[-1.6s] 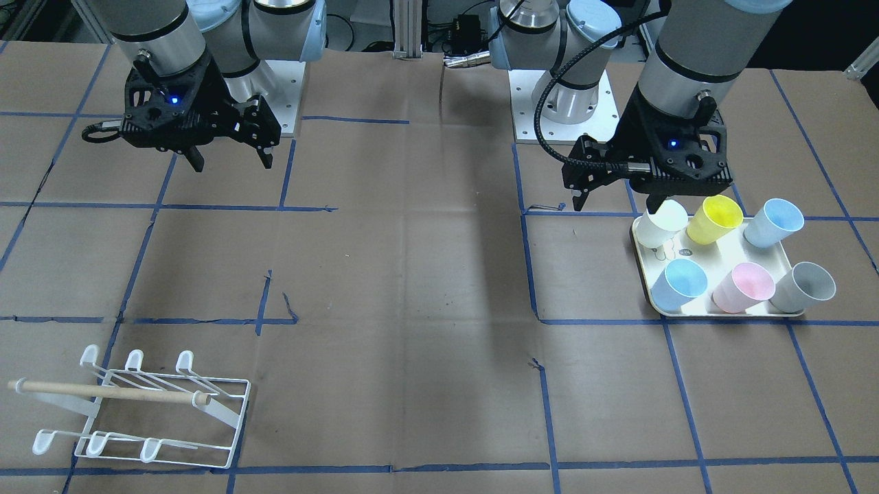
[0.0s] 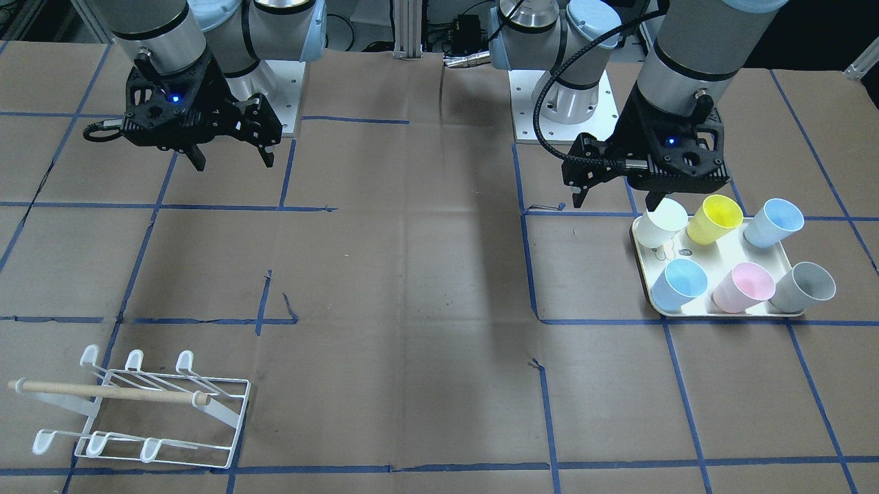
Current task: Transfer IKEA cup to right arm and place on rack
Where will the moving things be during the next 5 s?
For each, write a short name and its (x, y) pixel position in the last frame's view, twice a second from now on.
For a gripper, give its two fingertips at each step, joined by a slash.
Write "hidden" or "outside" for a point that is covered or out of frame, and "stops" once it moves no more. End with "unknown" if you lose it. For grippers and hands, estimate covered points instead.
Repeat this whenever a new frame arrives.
light blue cup: (679, 284) (679, 284) (679, 284) (679, 284) (679, 284) (679, 284) (679, 284) (679, 284) (679, 284) (694, 277) (725, 262)
robot's left gripper: (646, 207)/(579, 204) (685, 215)/(618, 210) (753, 222)/(691, 219) (759, 231)/(702, 231) (727, 250)/(674, 249) (703, 269)/(654, 268) (686, 275)/(640, 274) (682, 276)/(641, 275) (666, 279)/(661, 278) (678, 275)/(677, 275) (709, 245)/(707, 245)
robot's right gripper: (268, 162)/(206, 166) (268, 162)/(206, 166) (268, 162)/(206, 166) (267, 163)/(205, 166) (267, 163)/(206, 166) (267, 163)/(205, 166) (267, 163)/(206, 166) (266, 185)/(205, 187) (256, 227)/(201, 223) (271, 227)/(232, 226) (317, 212)/(294, 213)

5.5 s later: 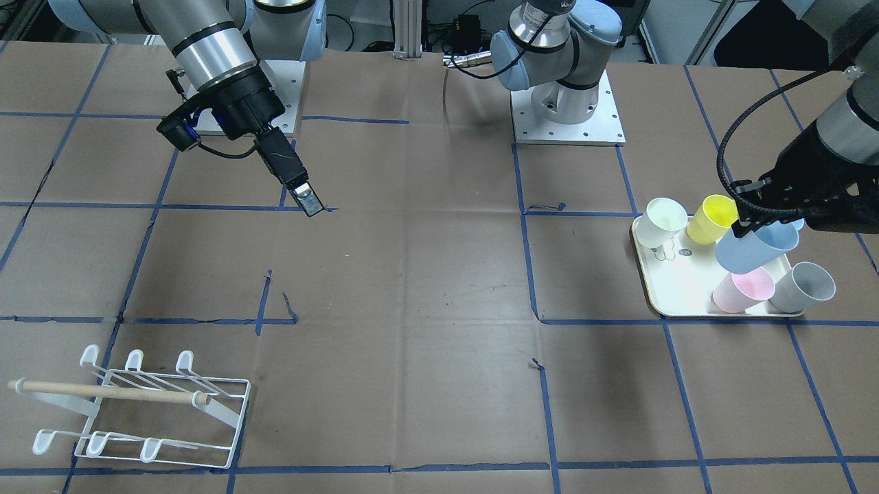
light blue cup: (757, 247) (697, 270) (637, 293) (577, 316) (529, 306) (483, 293) (450, 283) (442, 279) (434, 276) stops
robot's left gripper: (736, 233)/(734, 233) (709, 275)/(707, 274) (650, 295)/(648, 294) (569, 290)/(567, 289) (495, 280)/(494, 279) (457, 259)/(456, 257) (450, 257)/(449, 255) (436, 251)/(436, 249) stops
robot's right gripper: (315, 212)/(306, 205) (311, 209)/(307, 211) (315, 206)/(317, 207) (340, 189)/(340, 193) (337, 188)/(337, 195) (335, 209)/(335, 210) (334, 222)/(334, 221) (348, 239)/(341, 239) (375, 254)/(366, 249) (397, 262)/(386, 255) (405, 268)/(395, 260)

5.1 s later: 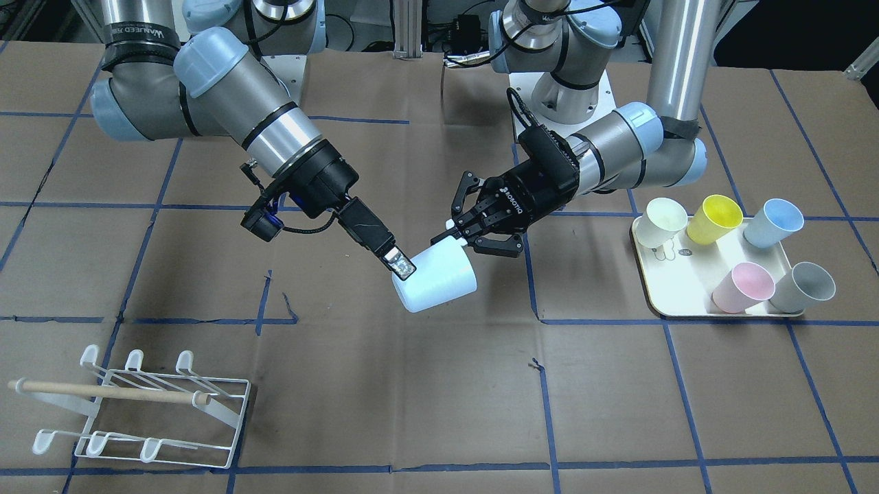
light blue cup: (434, 276) (434, 276) (434, 276) (435, 277) (436, 278) (435, 280) (432, 284) (428, 288) (402, 304) (330, 338) (236, 369)
robot's left gripper: (433, 249)/(432, 248) (432, 249)/(432, 248) (432, 249)/(432, 248) (432, 249)/(432, 248) (433, 251)/(432, 250) (435, 255)/(432, 249) (453, 271)/(427, 232) (521, 288)/(478, 234) (590, 309)/(540, 257) (657, 373)/(595, 335) (653, 405)/(588, 388)
robot's right gripper: (407, 271)/(396, 262) (421, 283)/(408, 273) (431, 292)/(415, 281) (434, 295)/(419, 284) (437, 297)/(425, 288) (438, 296)/(426, 288) (438, 296)/(426, 288) (439, 296)/(426, 288) (409, 328)/(400, 318) (339, 356)/(326, 353) (255, 379)/(218, 386)

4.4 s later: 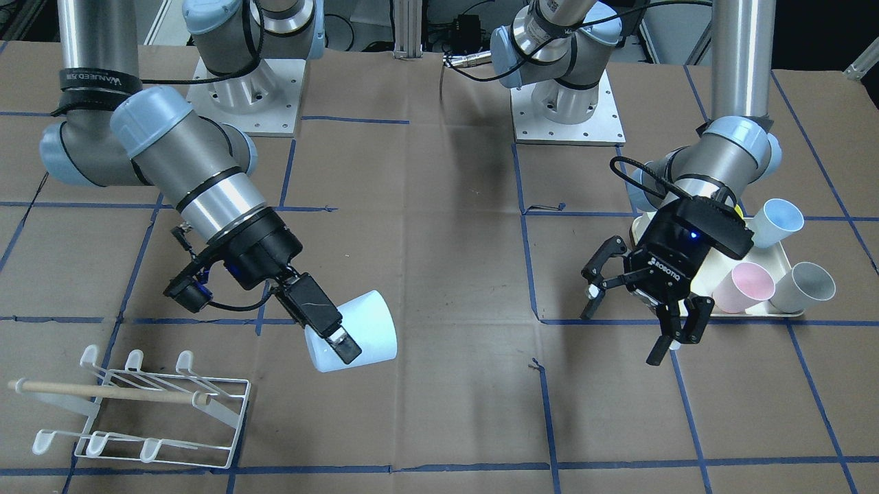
light blue cup: (352, 331) (258, 361) (164, 392) (102, 425) (106, 449) (120, 453) (135, 452) (148, 451) (157, 450) (167, 449) (168, 449)
robot's left gripper: (644, 360)/(584, 318) (660, 403)/(597, 382) (630, 361)/(564, 353) (632, 244)/(566, 238) (636, 213)/(571, 208) (679, 207)/(617, 207) (718, 185)/(665, 185) (725, 173)/(675, 171) (697, 189)/(652, 187) (678, 205)/(634, 204) (672, 213)/(630, 212)
robot's right gripper: (355, 352)/(344, 346) (278, 371)/(249, 377) (177, 401)/(123, 409) (125, 434)/(63, 442) (130, 460)/(69, 468) (144, 468)/(86, 476) (161, 463)/(106, 471) (177, 453)/(104, 463) (182, 450)/(107, 462) (206, 416)/(123, 434) (219, 331)/(154, 346)

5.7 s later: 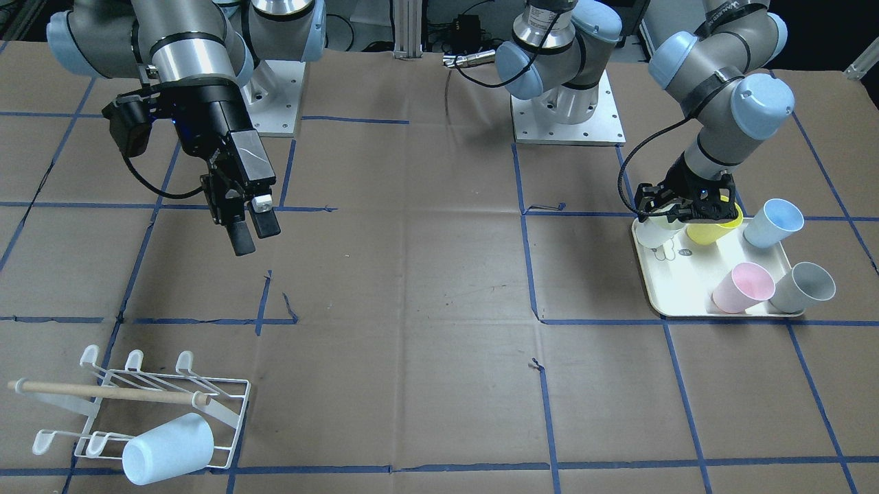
white cup: (662, 222) (672, 228) (703, 231) (707, 251) (701, 276) (681, 298) (599, 307) (518, 316) (483, 297) (463, 285) (446, 276)
robot's left gripper: (671, 217)/(637, 217) (657, 221)/(656, 221) (683, 226)/(681, 226) (731, 203)/(730, 203) (721, 235)/(719, 234) (673, 275)/(672, 274) (593, 295)/(592, 294) (515, 289)/(514, 288) (470, 261)/(469, 260) (444, 247)/(443, 246) (439, 245)/(438, 244)
robot's right gripper: (264, 238)/(241, 254) (276, 206)/(280, 227) (271, 209)/(286, 227) (272, 216)/(287, 231) (273, 218)/(288, 233) (275, 222)/(290, 235) (282, 234)/(295, 242) (282, 234)/(295, 242) (285, 239)/(297, 246) (322, 250)/(329, 251) (362, 260)/(363, 258)

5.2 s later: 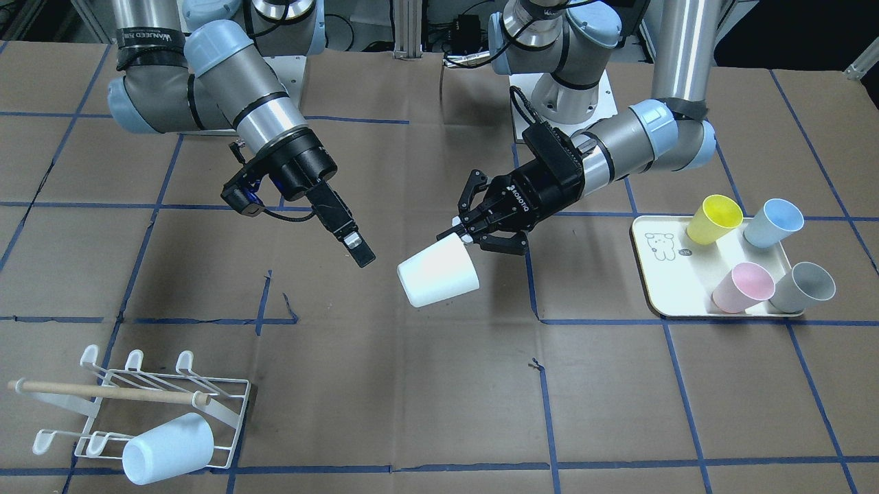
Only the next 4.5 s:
robot's left gripper: (439, 246)/(438, 244) (439, 245)/(438, 244) (439, 245)/(438, 244) (439, 245)/(438, 243) (439, 243)/(438, 242) (439, 242)/(438, 241) (439, 241)/(438, 240) (439, 241)/(438, 240) (447, 253)/(433, 230) (467, 264)/(436, 214)
robot's right gripper: (372, 260)/(373, 257) (401, 248)/(399, 244) (412, 256)/(409, 251) (417, 273)/(413, 265) (421, 285)/(416, 276) (428, 285)/(422, 275) (432, 285)/(425, 275) stops

